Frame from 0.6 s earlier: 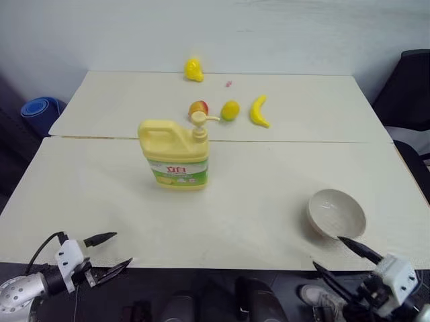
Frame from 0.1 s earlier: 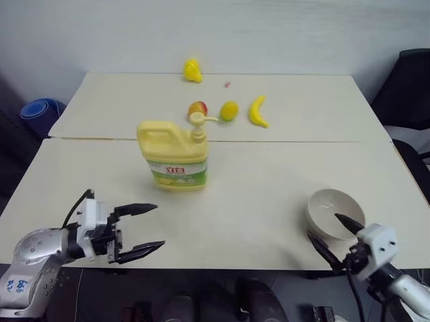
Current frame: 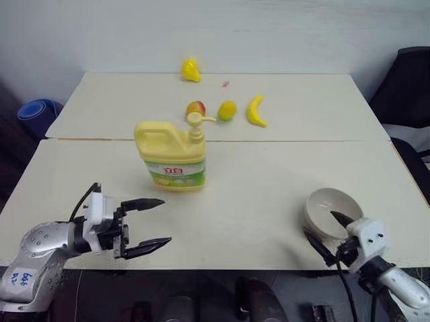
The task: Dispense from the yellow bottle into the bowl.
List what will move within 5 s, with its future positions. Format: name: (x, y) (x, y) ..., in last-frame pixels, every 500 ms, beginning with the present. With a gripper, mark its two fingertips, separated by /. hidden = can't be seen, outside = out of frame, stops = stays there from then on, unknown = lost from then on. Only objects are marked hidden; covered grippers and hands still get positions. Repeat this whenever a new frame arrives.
white bowl: (333, 215) (316, 195) (290, 170) (244, 133) (238, 129) stops
yellow pump bottle: (173, 155) (173, 155) (173, 154) (177, 151) (178, 151) (181, 153) (179, 152) (177, 150) (176, 150) (178, 151) (180, 153)
left gripper: (165, 202)/(172, 238) (159, 143)/(166, 168) (164, 96)/(169, 109) (203, 95)/(204, 98) (205, 99)/(206, 103) (202, 107)/(202, 109) (206, 104)/(206, 107) (209, 100)/(209, 104) (211, 104)/(211, 108) (209, 107)/(209, 110) (207, 112)/(207, 115)
right gripper: (330, 211)/(303, 229) (304, 199)/(289, 210) (273, 181)/(269, 187) (234, 149)/(230, 157) (230, 144)/(225, 152) (232, 142)/(227, 149) (230, 143)/(226, 151) (229, 145)/(225, 153) (229, 144)/(225, 152) (231, 142)/(226, 150) (230, 145)/(226, 153)

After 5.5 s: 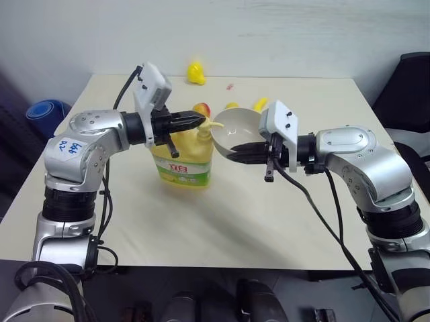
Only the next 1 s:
white bowl: (240, 134) (273, 146) (306, 182)
left gripper: (205, 117)/(206, 119) (176, 136)/(176, 140) (163, 213)/(165, 218)
right gripper: (230, 149)/(226, 156) (260, 159)/(255, 167) (288, 188)/(284, 198)

